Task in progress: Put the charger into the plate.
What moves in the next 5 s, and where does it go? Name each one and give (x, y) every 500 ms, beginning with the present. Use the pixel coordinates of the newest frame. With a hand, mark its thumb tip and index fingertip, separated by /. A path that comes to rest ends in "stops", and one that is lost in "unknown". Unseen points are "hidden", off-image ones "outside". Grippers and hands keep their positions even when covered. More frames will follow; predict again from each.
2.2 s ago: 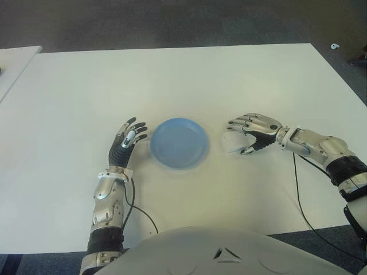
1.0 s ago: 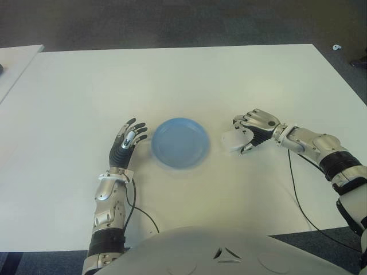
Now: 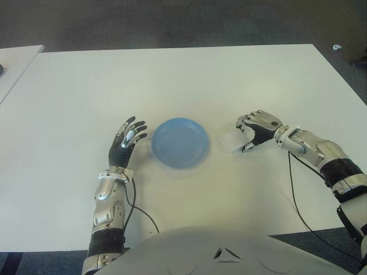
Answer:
right robot hand: (243, 151)/(240, 129) (243, 151)/(242, 131) (243, 151)/(244, 132) (244, 151)/(246, 133) (245, 151)/(247, 133) (247, 151)/(248, 133) (249, 141)/(252, 126) (251, 131)/(256, 117) (251, 128)/(257, 114) (251, 128)/(257, 114) (248, 135)/(245, 118)

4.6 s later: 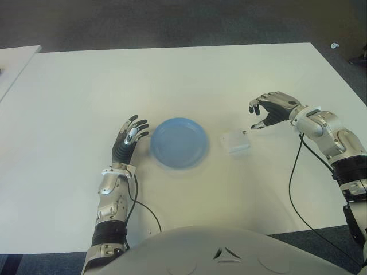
white charger: (236, 141) (236, 141) (235, 141) (235, 141) (235, 141) (235, 141) (235, 141) (235, 141) (233, 141) (226, 141) (220, 142)
right robot hand: (251, 128)/(257, 114) (247, 137)/(241, 119) (252, 145)/(243, 124) (256, 151)/(244, 127) (255, 150)/(244, 125) (254, 148)/(244, 123) (253, 146)/(244, 121) (249, 141)/(240, 119) (245, 138)/(234, 118) (236, 137)/(224, 118) (228, 135)/(215, 118)

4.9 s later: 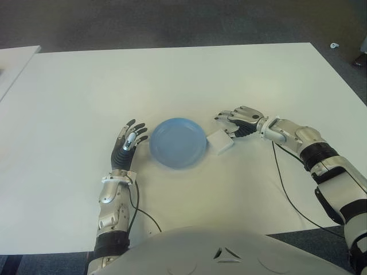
left robot hand: (135, 132)/(135, 120) (135, 130)/(135, 119) (136, 129)/(136, 118) (137, 127)/(138, 116) (138, 126)/(138, 115) (136, 125)/(137, 115) (136, 125)/(138, 115) (136, 125)/(138, 115) (136, 125)/(139, 115) stops
right robot hand: (228, 135)/(215, 119) (225, 134)/(214, 117) (225, 134)/(213, 117) (234, 135)/(224, 117) (247, 136)/(240, 116) (256, 136)/(250, 116) (257, 137)/(251, 116) (256, 135)/(250, 114) (256, 130)/(249, 109) (253, 130)/(245, 108) (244, 135)/(235, 114)

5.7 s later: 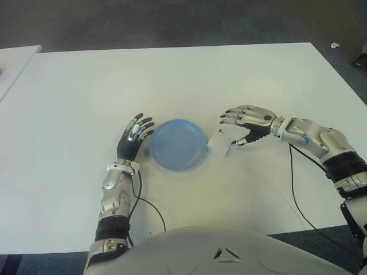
white charger: (220, 144) (219, 144) (219, 145) (219, 146) (227, 147) (235, 148) (234, 147) stops
right robot hand: (232, 143)/(221, 122) (227, 147)/(213, 127) (227, 148)/(211, 127) (227, 149)/(209, 126) (233, 151)/(210, 127) (241, 152)/(214, 130) (241, 150)/(215, 128) (240, 147)/(216, 126) stops

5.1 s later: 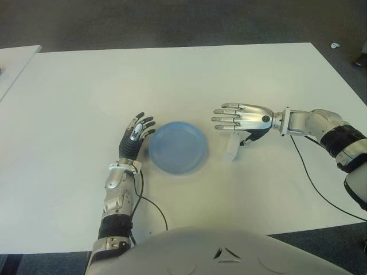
white charger: (232, 147) (232, 147) (232, 147) (232, 147) (232, 147) (234, 146) (236, 145) (237, 144) (237, 141) stops
right robot hand: (240, 144)/(215, 127) (240, 152)/(213, 134) (239, 159)/(211, 141) (239, 163)/(210, 146) (238, 165)/(212, 150) (235, 165)/(218, 150) (232, 166)/(216, 146) (229, 165)/(214, 143) (225, 161)/(213, 138) (221, 159)/(211, 135) (218, 157)/(210, 133)

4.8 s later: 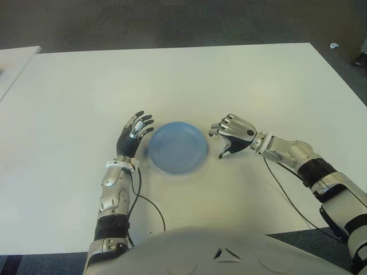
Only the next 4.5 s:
right robot hand: (220, 158)/(210, 134) (219, 154)/(212, 131) (219, 149)/(217, 126) (222, 143)/(224, 120) (226, 130)/(233, 111) (230, 118)/(241, 102) (231, 114)/(242, 97) (231, 119)/(239, 102) (236, 129)/(240, 111) (241, 132)/(243, 109)

